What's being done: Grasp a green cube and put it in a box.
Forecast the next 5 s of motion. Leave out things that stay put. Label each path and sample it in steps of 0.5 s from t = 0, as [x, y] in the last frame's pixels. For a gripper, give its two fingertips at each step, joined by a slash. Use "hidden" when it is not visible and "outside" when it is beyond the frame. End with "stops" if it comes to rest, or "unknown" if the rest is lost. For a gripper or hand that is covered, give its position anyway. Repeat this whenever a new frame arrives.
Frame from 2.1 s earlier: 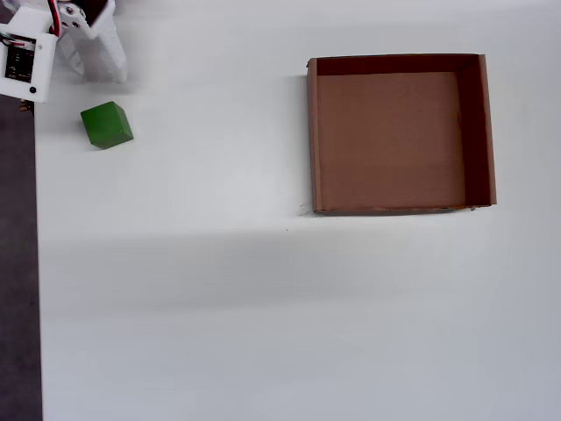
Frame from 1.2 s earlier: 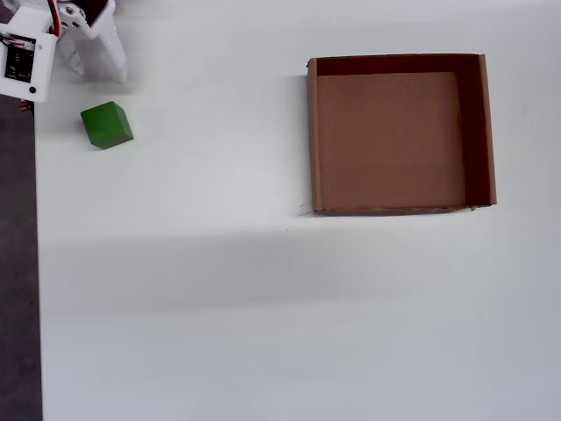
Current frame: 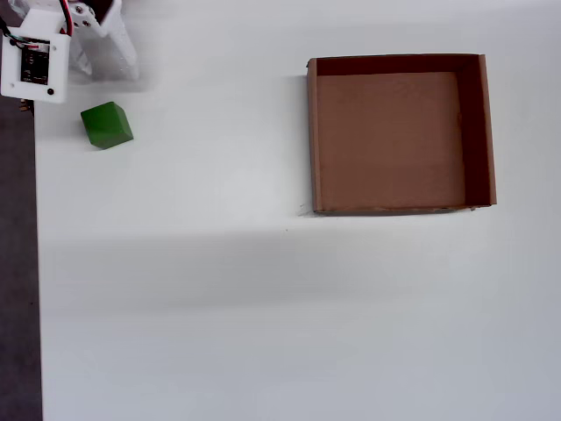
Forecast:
gripper: [93, 70]/[111, 78] [69, 63]/[90, 70] [64, 83]/[86, 87] [59, 103]/[83, 106] [61, 119]/[86, 121] [68, 123]/[102, 123] [43, 127]/[77, 126] [61, 159]/[94, 155] [75, 168]/[107, 163] [85, 162]/[116, 156] [89, 157]/[112, 152]

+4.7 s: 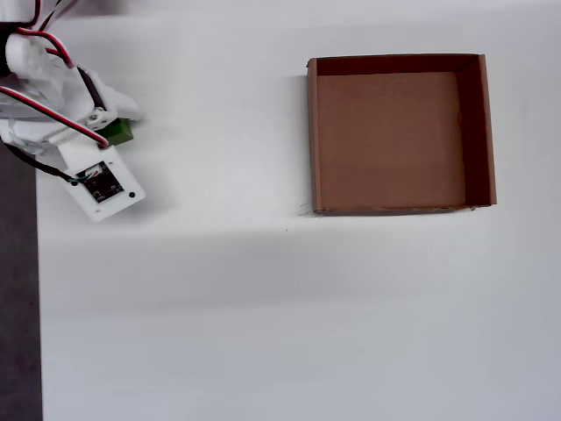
green cube: [107, 125] [107, 125] [108, 124] [112, 118] [119, 109] [136, 89] [179, 71] [241, 75] [298, 80] [338, 86] [355, 93]
gripper: [88, 159]/[118, 154] [89, 154]/[108, 151] [89, 153]/[102, 150] [88, 153]/[101, 151] [93, 145]/[105, 142] [121, 112]/[134, 109] [169, 101]/[182, 97] [226, 109]/[239, 104] [294, 93]/[307, 87] [327, 104]/[338, 98] [353, 106]/[365, 100]

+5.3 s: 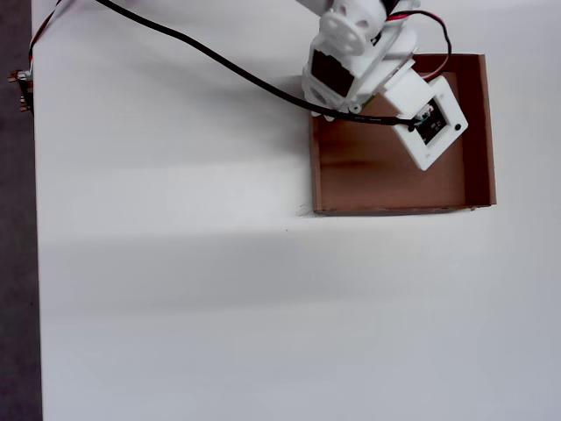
gripper: [350, 106]/[362, 100] [352, 99]/[363, 93] [350, 97]/[360, 90] [342, 111]/[358, 102] [162, 135]/[183, 136] [80, 73]/[95, 80] [83, 72]/[96, 81] stops

